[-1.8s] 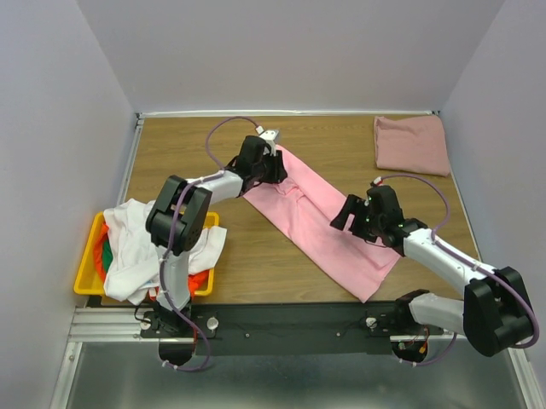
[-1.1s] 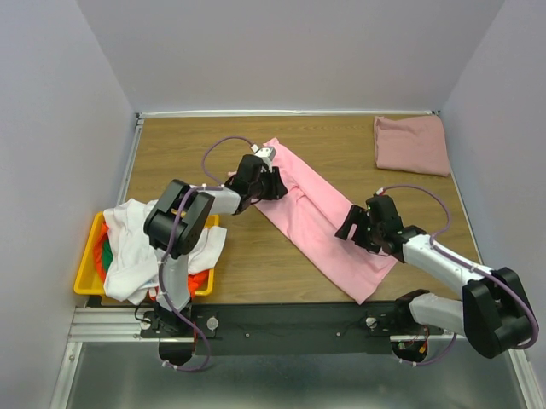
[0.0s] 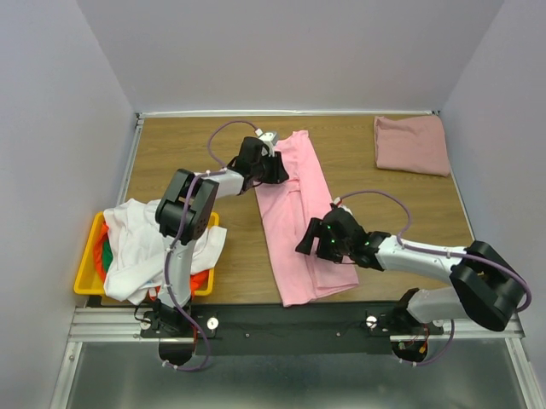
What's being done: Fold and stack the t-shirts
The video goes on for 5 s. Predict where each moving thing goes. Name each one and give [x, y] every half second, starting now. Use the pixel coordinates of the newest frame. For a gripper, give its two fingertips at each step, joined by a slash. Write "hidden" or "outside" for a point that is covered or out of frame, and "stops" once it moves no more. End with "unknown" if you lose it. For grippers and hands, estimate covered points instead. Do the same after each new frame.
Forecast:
robot's left gripper: [280, 174]/[288, 175] [279, 163]/[288, 164] [282, 149]/[290, 150] [269, 192]/[279, 193] [255, 234]/[262, 235] [262, 264]/[269, 265] [259, 284]/[267, 285] [258, 292]/[267, 292] [255, 298]/[265, 299] [257, 298]/[266, 298] [259, 297]/[264, 297]
robot's right gripper: [298, 249]/[319, 255] [281, 253]/[303, 257] [282, 253]/[307, 254] [311, 259]/[337, 260] [327, 276]/[349, 277] [329, 284]/[345, 286] [334, 287]/[340, 288] stops

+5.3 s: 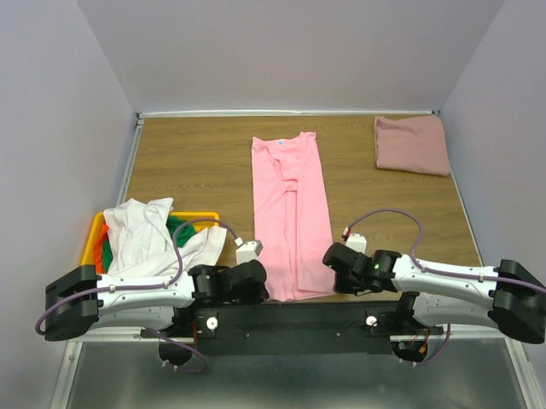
bright pink t-shirt: [293, 218] [293, 216] [291, 212] [289, 203] [290, 194] [292, 184] [291, 177] [290, 170] [289, 173] [288, 179] [289, 188]
robot's left gripper: [268, 295]/[268, 295] [272, 288]/[272, 288] [271, 281]/[271, 281] [269, 259]/[269, 259] [263, 234]/[263, 234] [263, 206]/[263, 206] [262, 185]/[262, 185] [264, 183]/[264, 183] [269, 204]/[269, 204] [277, 233]/[277, 233] [275, 248]/[275, 248]
robot's right gripper: [336, 287]/[337, 287] [336, 284]/[336, 284] [328, 269]/[328, 269] [326, 251]/[326, 251] [330, 225]/[330, 225] [330, 197]/[330, 197] [326, 176]/[326, 176] [326, 176]/[326, 176] [332, 194]/[332, 194] [327, 224]/[327, 224] [323, 247]/[323, 247]

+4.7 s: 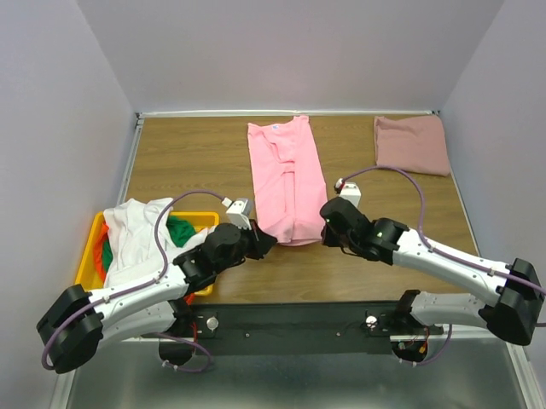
bright pink t-shirt: [288, 181] [289, 193] [290, 183] [292, 177] stops
robot's left gripper: [276, 239]/[276, 239] [271, 247]/[271, 247] [261, 216]/[261, 216] [256, 191]/[256, 191] [259, 186]/[259, 186] [259, 178]/[259, 178] [249, 171]/[266, 170] [258, 211]/[273, 211] [261, 215]/[272, 215] [263, 217]/[273, 217] [266, 222]/[274, 222]
robot's right gripper: [323, 233]/[323, 233] [326, 245]/[326, 245] [337, 206]/[337, 206] [335, 175]/[335, 175] [328, 175]/[328, 175] [326, 168]/[326, 168] [317, 163]/[341, 163] [325, 193]/[345, 193] [328, 201]/[345, 202] [333, 204]/[340, 205] [336, 207]/[338, 208]

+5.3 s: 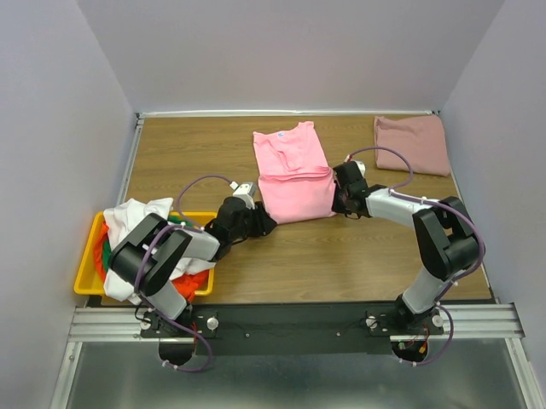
bright pink t-shirt: [294, 174] [298, 176] [297, 186] [303, 204] [311, 213] [314, 204] [313, 194] [314, 191] stops
robot's left gripper: [268, 223]/[277, 223] [277, 222]/[277, 222] [270, 224]/[270, 224] [268, 234]/[268, 234] [282, 243]/[282, 243] [285, 220]/[285, 220] [279, 198]/[279, 198] [277, 189]/[277, 189] [264, 185]/[275, 183] [265, 194]/[278, 192] [273, 200]/[286, 199]
robot's right gripper: [336, 208]/[337, 208] [338, 211]/[338, 211] [343, 206]/[343, 206] [349, 211]/[349, 211] [357, 207]/[357, 207] [353, 181]/[353, 181] [344, 158]/[344, 158] [336, 155]/[336, 155] [323, 149]/[349, 150] [335, 150]/[360, 151] [336, 159]/[355, 159]

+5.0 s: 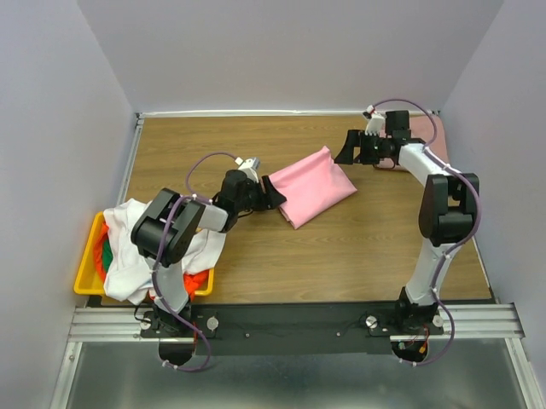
bright pink t-shirt: [311, 187] [312, 187] [312, 187] [313, 187] [319, 182] [340, 160] [376, 138] [399, 127] [405, 131] [406, 137] [409, 141]
robot's left gripper: [274, 199]/[286, 197] [278, 197]/[282, 196] [278, 197]/[282, 197] [281, 197]/[284, 197] [278, 194]/[290, 194] [271, 189]/[284, 190] [266, 193]/[279, 194] [265, 199]/[278, 200] [264, 201]/[277, 201] [261, 200]/[275, 200] [257, 194]/[271, 195]
robot's right gripper: [335, 161]/[353, 161] [331, 171]/[347, 172] [327, 170]/[341, 170] [321, 176]/[328, 177] [328, 177]/[328, 177] [357, 147]/[357, 147] [386, 125]/[386, 125] [406, 109]/[406, 109] [416, 119]/[416, 119] [429, 122]/[429, 122] [417, 133]/[446, 136]

